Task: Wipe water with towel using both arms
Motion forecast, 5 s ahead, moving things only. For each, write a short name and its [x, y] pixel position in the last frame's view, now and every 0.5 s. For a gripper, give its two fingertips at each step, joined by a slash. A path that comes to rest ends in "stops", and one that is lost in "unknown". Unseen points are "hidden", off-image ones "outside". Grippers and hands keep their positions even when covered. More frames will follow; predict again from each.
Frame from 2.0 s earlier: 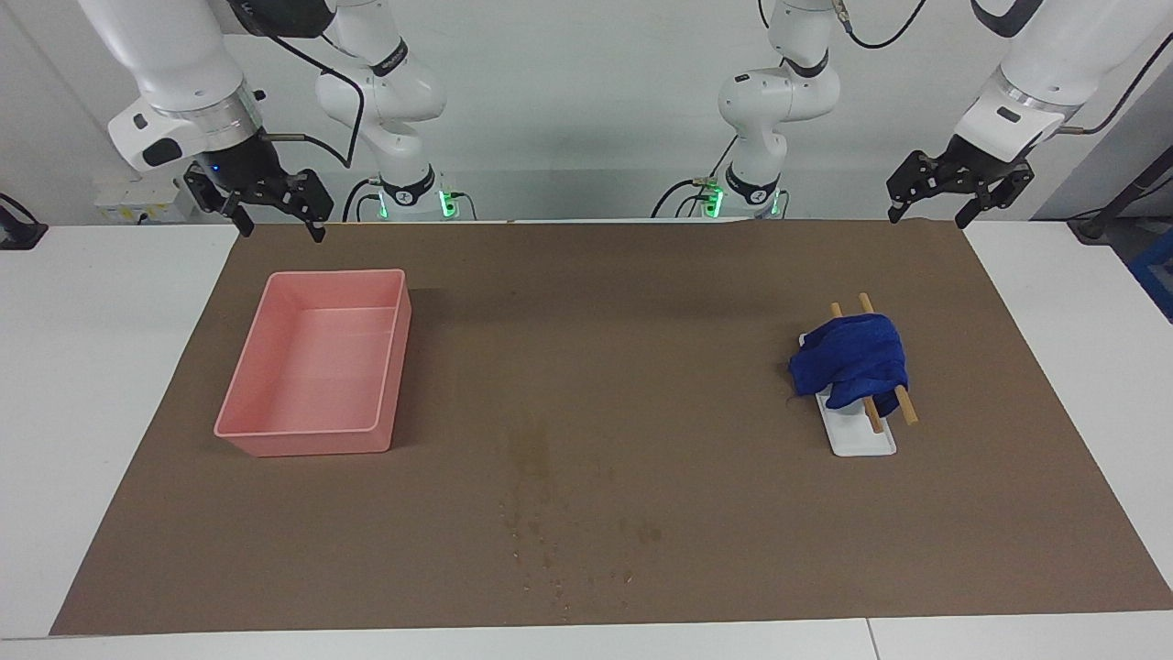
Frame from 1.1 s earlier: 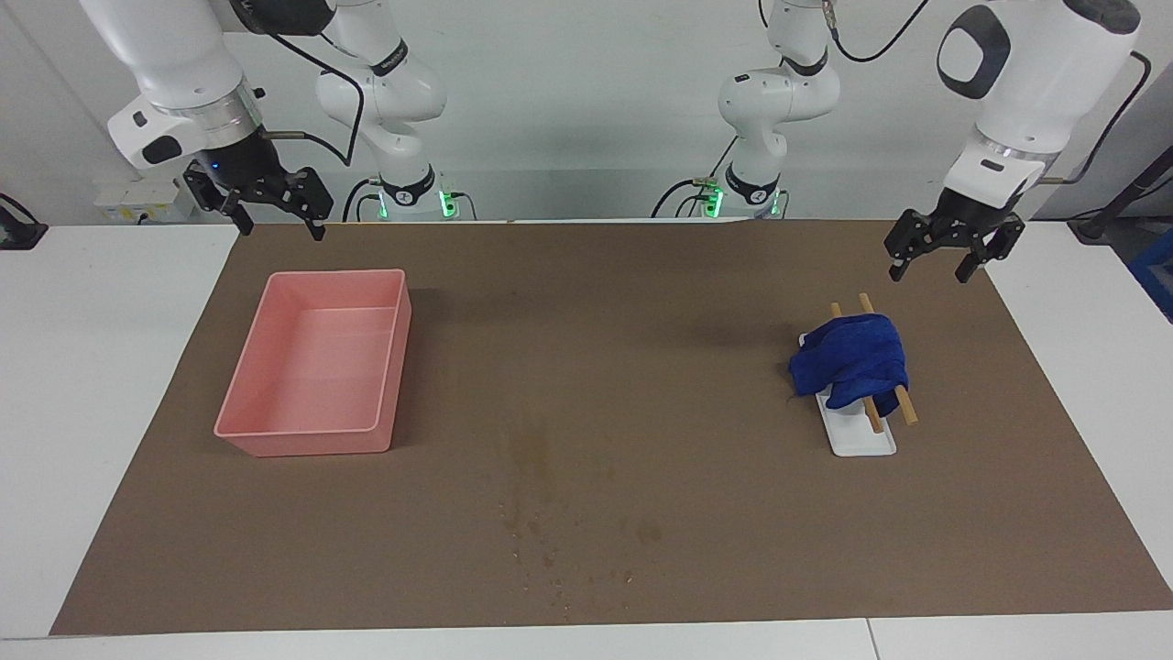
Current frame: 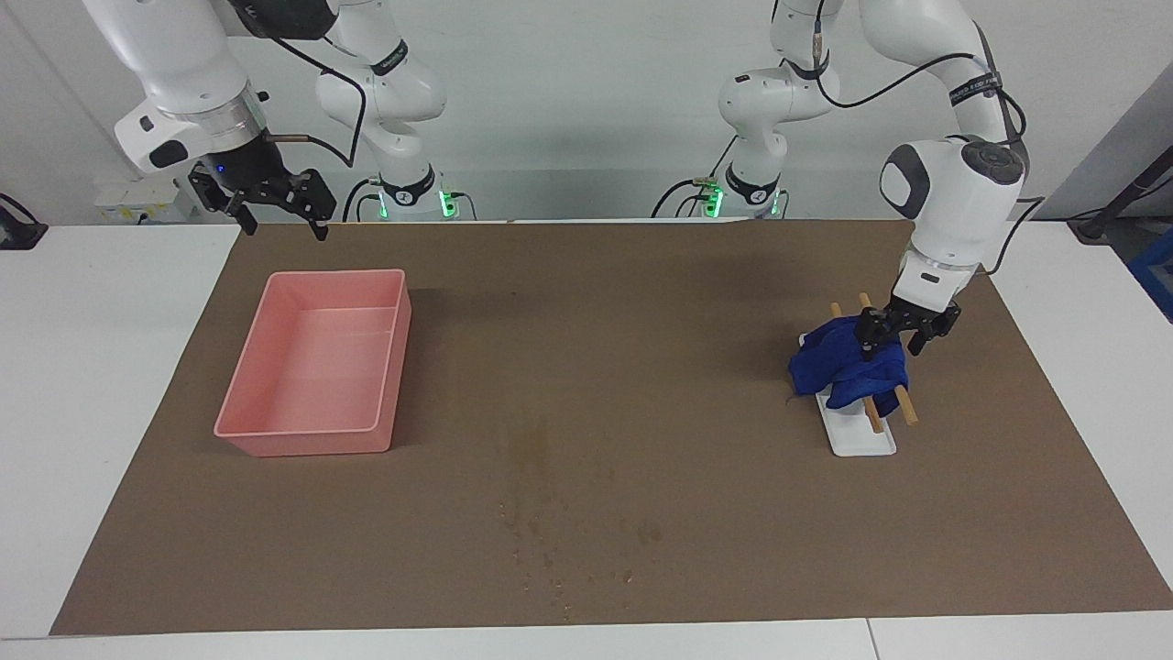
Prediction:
blue towel: [850, 361] [850, 361] [855, 361] [864, 348] [814, 322] [749, 293] [689, 276] [648, 271] [610, 265] [589, 261] [583, 259]
robot's left gripper: [869, 359]/[915, 353] [877, 361]/[899, 357] [892, 356]/[899, 355] [895, 334]/[902, 333] [847, 305]/[848, 301] [784, 273]/[782, 267] [719, 258]/[716, 251] [673, 252]/[669, 244] [645, 235]/[641, 228] [600, 224]/[596, 217] [594, 226]/[590, 220]
robot's right gripper: [255, 230]/[321, 235] [258, 228]/[323, 234] [260, 228]/[325, 233] [260, 228]/[325, 233] [260, 227]/[325, 232] [272, 228]/[335, 237] [392, 215]/[433, 235] [524, 209]/[537, 242] [571, 233]/[573, 270] [577, 246]/[579, 283] [589, 240]/[594, 276]

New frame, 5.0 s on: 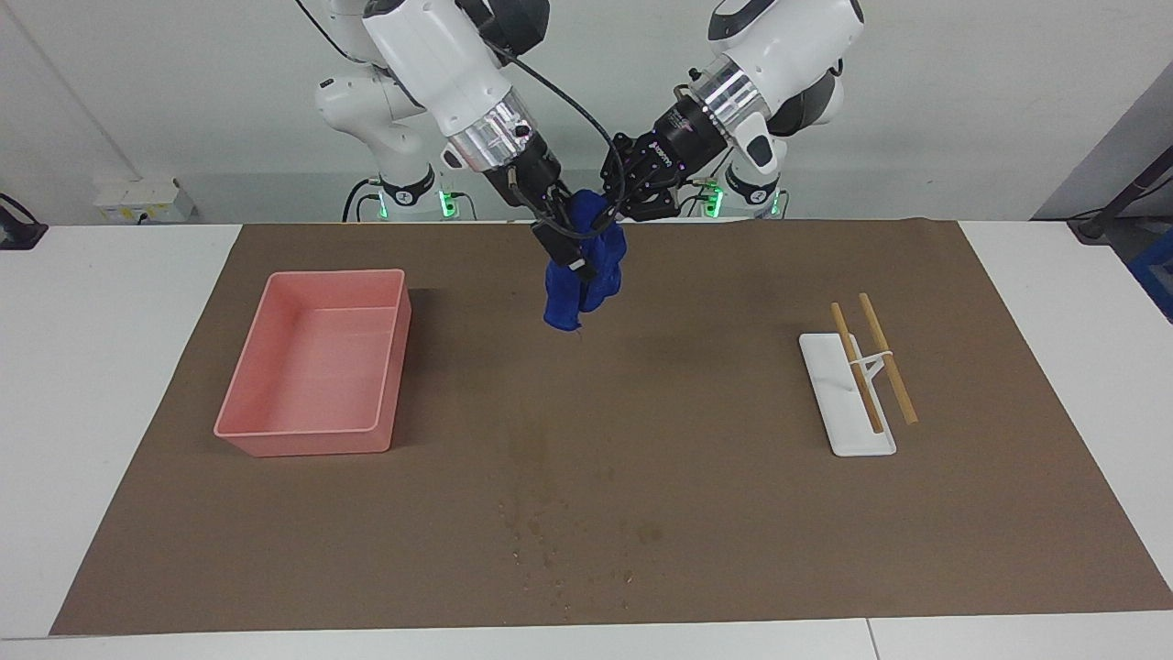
blue towel: [583, 259] [584, 261] [575, 270] [547, 299] [523, 362] [518, 433] [518, 462] [523, 459] [522, 441] [523, 398] [522, 356]
robot's left gripper: [594, 226]/[589, 220] [599, 229]/[594, 222] [610, 238]/[592, 213] [694, 271]/[650, 222] [809, 302]/[765, 262] [867, 293]/[875, 264] [889, 268]/[937, 252] [878, 266]/[937, 257] [878, 263]/[940, 261] [867, 240]/[929, 242] [864, 238]/[925, 240]
robot's right gripper: [588, 241]/[592, 277] [596, 250]/[600, 273] [588, 264]/[589, 275] [558, 287]/[559, 295] [533, 362]/[537, 368] [529, 434]/[537, 437] [527, 449]/[537, 452] [531, 442]/[541, 445] [527, 423]/[536, 426] [532, 379]/[541, 383] [523, 335]/[532, 339]

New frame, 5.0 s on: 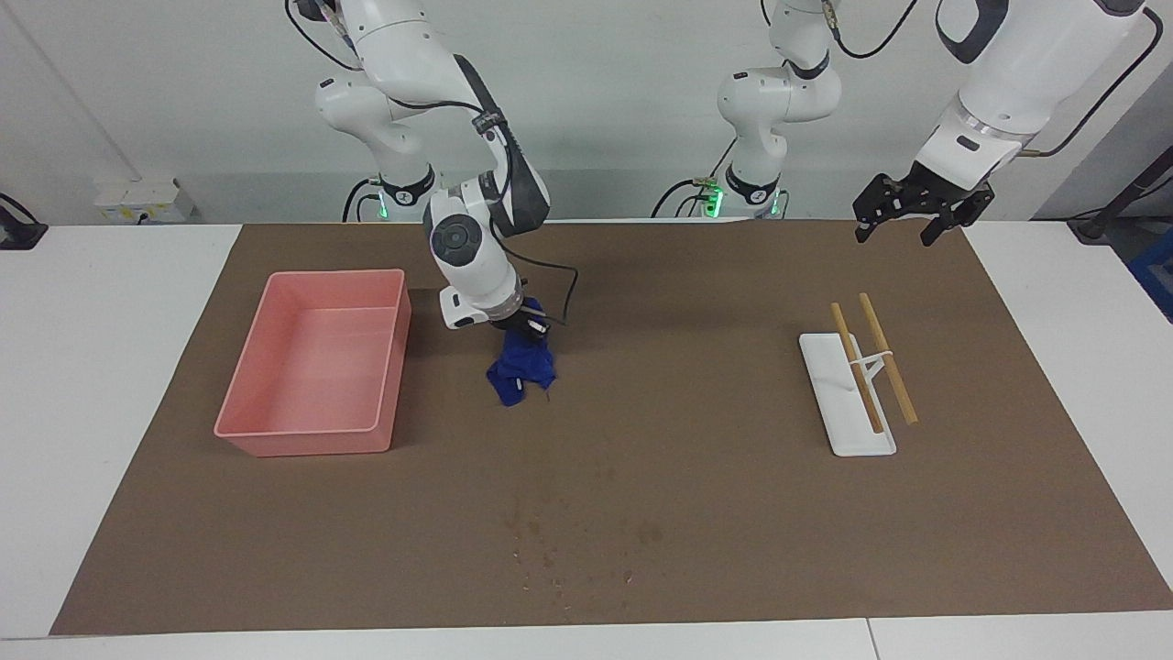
blue towel: [524, 358] [491, 330] [411, 318] [335, 308] [338, 330] [351, 332] stops
robot's right gripper: [523, 337]/[533, 341] [495, 316]/[504, 320] [407, 287]/[417, 291] [338, 298]/[348, 303] [340, 318]/[350, 323] [343, 317]/[364, 325] [306, 306]/[350, 321] [284, 277]/[341, 287] [217, 243]/[282, 250] [222, 230]/[288, 235] [229, 229]/[294, 233]

